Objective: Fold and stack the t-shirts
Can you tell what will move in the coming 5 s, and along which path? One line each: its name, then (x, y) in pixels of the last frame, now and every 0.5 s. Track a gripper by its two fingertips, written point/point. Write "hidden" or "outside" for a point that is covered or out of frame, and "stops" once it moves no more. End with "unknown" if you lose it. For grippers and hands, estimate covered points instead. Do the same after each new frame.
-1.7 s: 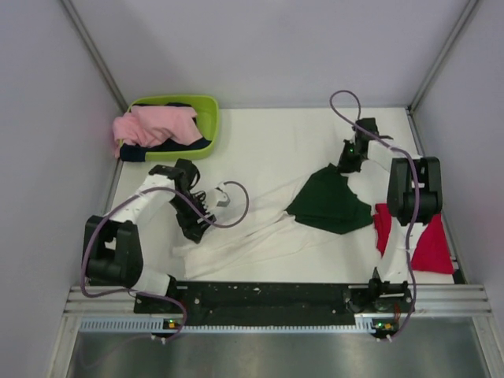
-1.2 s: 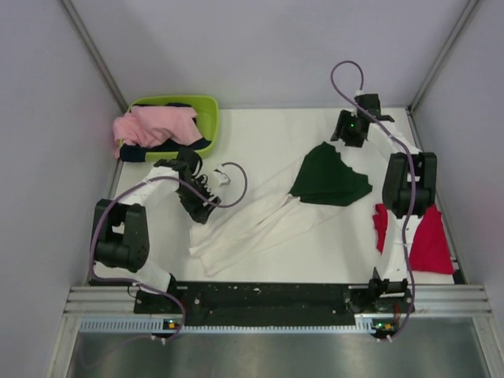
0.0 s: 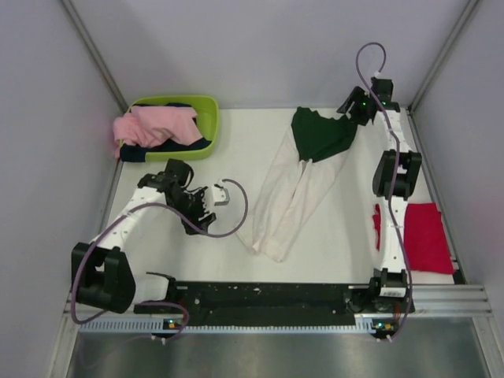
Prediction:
robot's left gripper: (204, 218)/(207, 233) (238, 211)/(228, 229) (241, 231)/(241, 231) (250, 256)/(248, 258) (252, 235)/(243, 247) (269, 239)/(258, 249) (261, 255)/(261, 255) (260, 257)/(260, 257) (276, 205)/(276, 205) (285, 165)/(285, 165) (282, 153)/(289, 164)
robot's right gripper: (337, 112)/(348, 119) (340, 131)/(360, 130) (297, 215)/(313, 213) (308, 187)/(311, 188) (313, 186)/(327, 186) (313, 249)/(316, 229) (311, 264)/(306, 244) (310, 264)/(310, 264) (316, 225)/(316, 225) (323, 181)/(323, 181) (325, 177)/(327, 175)

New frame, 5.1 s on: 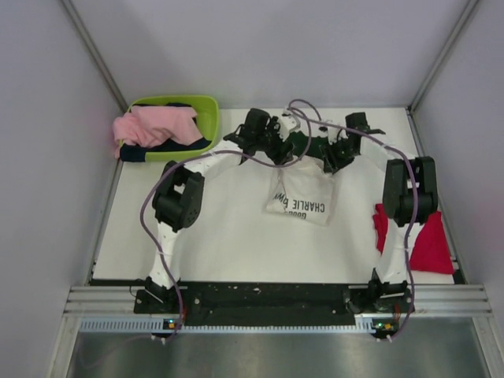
white and green Charlie Brown t-shirt: (306, 179) (306, 179) (306, 180) (305, 184) (299, 195) stops
robot's left gripper: (281, 142)/(292, 159) (273, 190)/(269, 208) (277, 208)/(277, 208) (265, 219)/(265, 219) (267, 184)/(269, 191) (272, 173)/(280, 183) (280, 180)/(280, 180) (282, 158)/(283, 161) (280, 168)/(285, 173) (282, 172)/(282, 172) (274, 158)/(274, 158)
robot's right gripper: (325, 171)/(333, 166) (328, 196)/(342, 199) (320, 221)/(323, 222) (330, 230)/(330, 230) (327, 200)/(335, 203) (320, 182)/(329, 184) (326, 180)/(326, 180) (339, 178)/(339, 178) (336, 184)/(336, 184) (336, 184)/(336, 184) (333, 175)/(333, 175)

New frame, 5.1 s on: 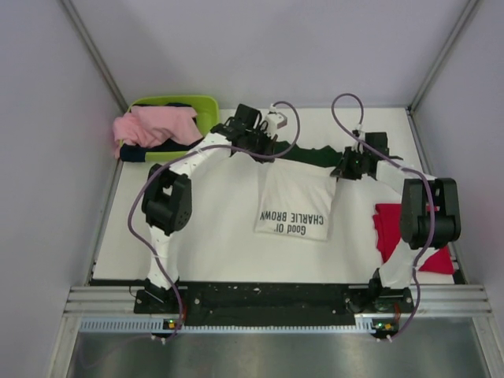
white and green Charlie Brown t-shirt: (299, 193) (301, 193) (301, 193) (301, 193) (300, 197) (295, 217) (291, 219) stops
robot's left gripper: (273, 160)/(273, 160) (268, 154)/(276, 163) (263, 208)/(258, 228) (263, 222)/(263, 224) (259, 224)/(259, 224) (250, 229)/(250, 229) (261, 187)/(261, 187) (260, 185)/(261, 187) (252, 163)/(256, 168) (262, 220)/(262, 221) (257, 212)/(262, 218)
robot's right gripper: (333, 174)/(333, 174) (332, 169)/(346, 172) (314, 223)/(319, 201) (321, 246)/(320, 233) (322, 238)/(322, 237) (330, 242)/(330, 241) (331, 203)/(331, 203) (326, 199)/(327, 199) (329, 178)/(335, 177) (316, 223)/(316, 224) (315, 210)/(337, 217)

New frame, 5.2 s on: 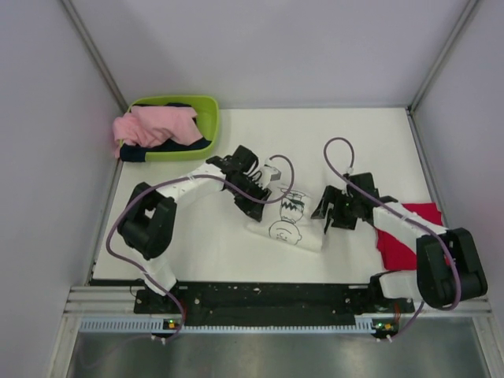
white and green Charlie Brown t-shirt: (290, 216) (294, 215) (319, 211) (353, 213) (388, 224) (410, 230) (419, 233) (424, 234) stops
robot's left gripper: (256, 215)/(261, 220) (253, 216)/(259, 222) (234, 179)/(247, 190) (229, 174)/(243, 185) (227, 171)/(242, 182) (227, 171)/(242, 182) (226, 171)/(241, 182) (225, 170)/(240, 181) (216, 168)/(232, 181) (207, 175)/(224, 187) (204, 176)/(221, 188)
robot's right gripper: (312, 217)/(331, 225) (320, 221)/(321, 221) (346, 198)/(347, 198) (379, 206)/(379, 206) (412, 209)/(412, 208) (435, 210)/(436, 209) (442, 217)/(443, 216) (445, 193)/(476, 175) (385, 177)/(401, 172) (390, 192)/(391, 192) (363, 201)/(363, 202)

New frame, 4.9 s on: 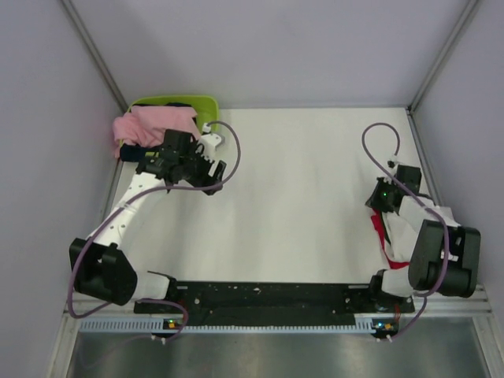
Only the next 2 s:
robot's left gripper: (205, 175)/(222, 187) (179, 184)/(203, 198) (159, 207)/(185, 205) (157, 202)/(183, 199) unknown
robot's right gripper: (367, 203)/(368, 203) (331, 170)/(354, 161) (338, 193)/(363, 187) (343, 186)/(370, 180) unknown

